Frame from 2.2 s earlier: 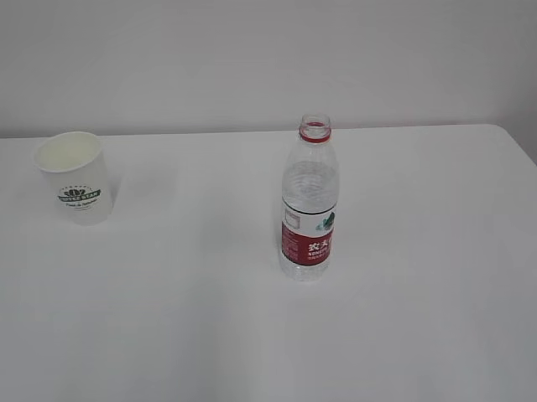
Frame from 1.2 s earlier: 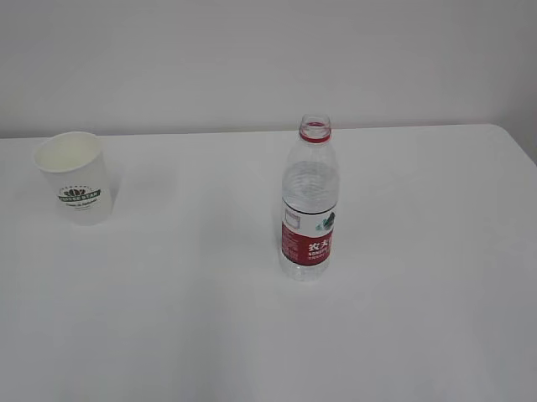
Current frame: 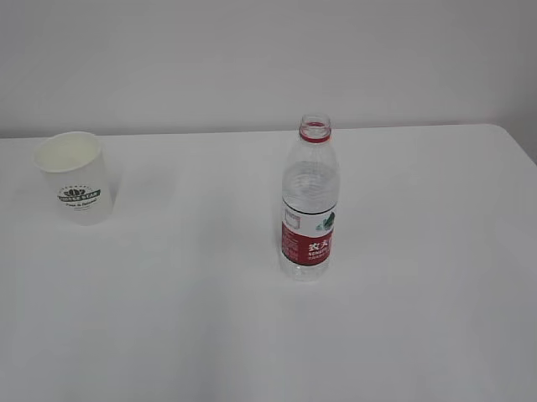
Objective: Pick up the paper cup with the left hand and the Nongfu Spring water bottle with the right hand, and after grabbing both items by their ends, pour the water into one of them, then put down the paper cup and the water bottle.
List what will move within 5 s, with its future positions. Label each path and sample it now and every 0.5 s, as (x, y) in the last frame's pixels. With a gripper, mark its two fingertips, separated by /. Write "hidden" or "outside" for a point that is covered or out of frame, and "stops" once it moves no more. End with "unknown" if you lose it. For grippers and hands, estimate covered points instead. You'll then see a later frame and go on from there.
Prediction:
robot's left gripper: outside outside outside outside outside outside/(33, 72) outside/(40, 145) (21, 160)/(63, 165) (26, 164)/(67, 169) (32, 193)/(71, 199) (35, 190)/(75, 197)
robot's right gripper: outside outside outside outside outside (512, 124)/outside (420, 163)/(472, 144) (386, 178)/(429, 160) (396, 238)/(436, 219) (368, 253)/(405, 229) (357, 286)/(391, 262)

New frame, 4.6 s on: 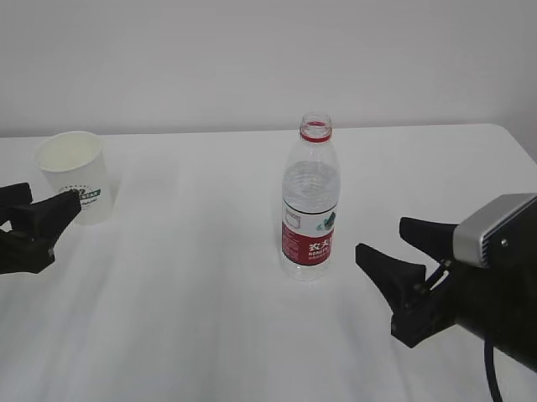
clear water bottle with red label: (310, 199) (310, 199) (310, 199) (310, 199) (311, 197) (312, 195) (313, 193) (315, 191) (316, 190) (322, 189) (346, 180)
robot's right gripper: (362, 258)/(398, 234) (350, 275)/(387, 250) (321, 246)/(364, 220) (305, 240)/(346, 216) (291, 234)/(330, 210) (283, 232)/(320, 211) (280, 223)/(316, 203) (284, 220)/(312, 204) (284, 220)/(312, 204) (285, 220)/(311, 205) (304, 233)/(332, 214)

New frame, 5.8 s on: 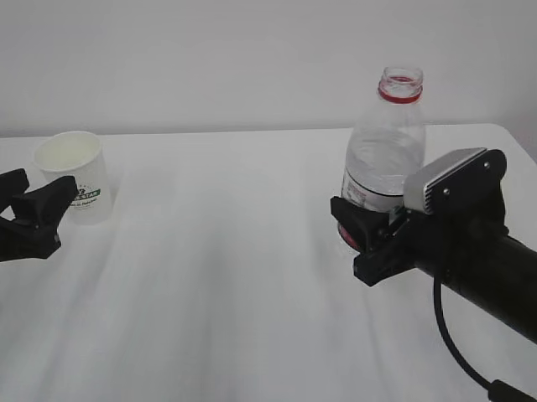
white paper cup with green logo: (75, 178) (75, 178) (75, 178) (75, 178) (75, 178) (75, 178) (76, 176) (71, 172) (69, 168) stops
clear water bottle with red label: (383, 168) (400, 157) (407, 152) (406, 156) stops
robot's left gripper: (32, 179)/(71, 184) (28, 172)/(67, 177) (3, 194)/(60, 193) (37, 225)/(90, 224) (21, 220)/(74, 214) (54, 221)/(102, 217) (72, 214)/(118, 211) (56, 204)/(102, 200) (62, 190)/(105, 186) (66, 181)/(108, 178) (69, 181)/(106, 178)
robot's right gripper: (339, 204)/(372, 184) (356, 188)/(391, 168) (359, 197)/(393, 176) stops

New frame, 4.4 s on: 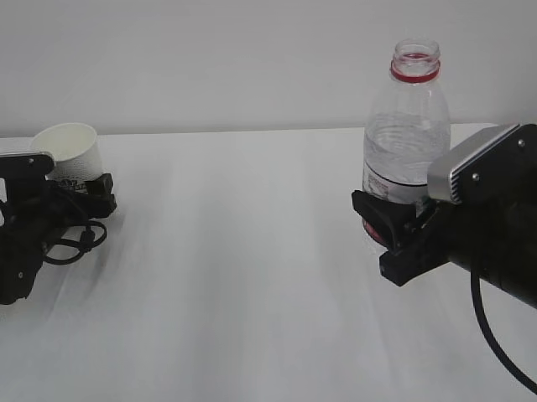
white paper cup with green logo: (71, 166) (71, 165) (74, 165) (81, 161) (94, 175) (136, 202) (164, 218) (187, 231) (230, 249) (261, 255) (276, 261)
clear water bottle with red label: (405, 157) (405, 157) (407, 157) (410, 154) (411, 153) (411, 152) (411, 152) (411, 152) (411, 152) (417, 154) (432, 160)
robot's left gripper: (66, 182)/(108, 179) (69, 181)/(106, 178) (73, 180)/(109, 178) (82, 177)/(118, 179) (96, 191)/(130, 198) (148, 218)/(175, 231) (171, 229)/(197, 246) (200, 243)/(223, 266) (231, 265)/(254, 295) (287, 258)/(307, 297) (298, 270)/(318, 312)

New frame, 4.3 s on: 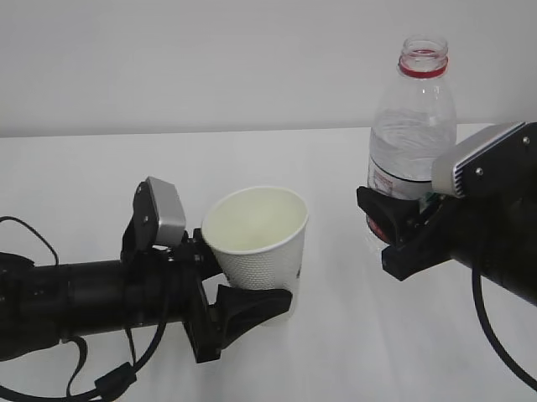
white paper cup with green logo: (256, 253) (271, 259) (285, 264) (299, 272) (310, 288) (320, 291) (325, 289) (326, 299) (327, 305) (338, 323) (344, 329)
clear water bottle with red label: (411, 152) (426, 158) (441, 163) (456, 170) (471, 180) (483, 178) (479, 174) (472, 174) (464, 175) (458, 182) (457, 188)
robot's left gripper: (265, 260)/(285, 297) (298, 269)/(318, 311) (299, 273)/(319, 316) (301, 279)/(319, 325) (315, 296)/(333, 346) (313, 297)/(331, 346) (322, 293)/(339, 342) (322, 305)/(339, 353) (324, 310)/(339, 359) (336, 327)/(349, 383) (342, 335)/(355, 391)
robot's right gripper: (365, 195)/(400, 173) (365, 195)/(400, 173) (372, 195)/(408, 173) (409, 215)/(447, 193) (426, 231)/(465, 208) (430, 228)/(469, 202) (431, 222)/(470, 193) (433, 219)/(470, 185) (435, 222)/(468, 182) (436, 224)/(467, 180) (447, 222)/(475, 177)

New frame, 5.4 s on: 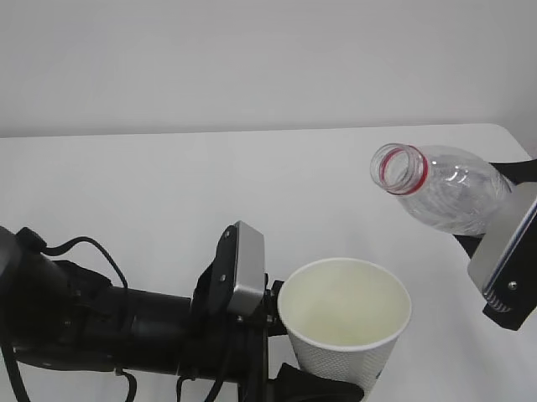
clear water bottle with red label: (456, 191) (453, 196) (451, 201) (450, 206) (450, 204) (452, 193) (454, 186) (454, 183) stops
robot's right gripper: (451, 217)/(478, 171) (454, 218)/(476, 170) (458, 208)/(477, 159) (460, 207)/(477, 158) (463, 200)/(479, 151) (467, 188)/(485, 139) (470, 180)/(489, 131) (472, 176)/(491, 127) stops

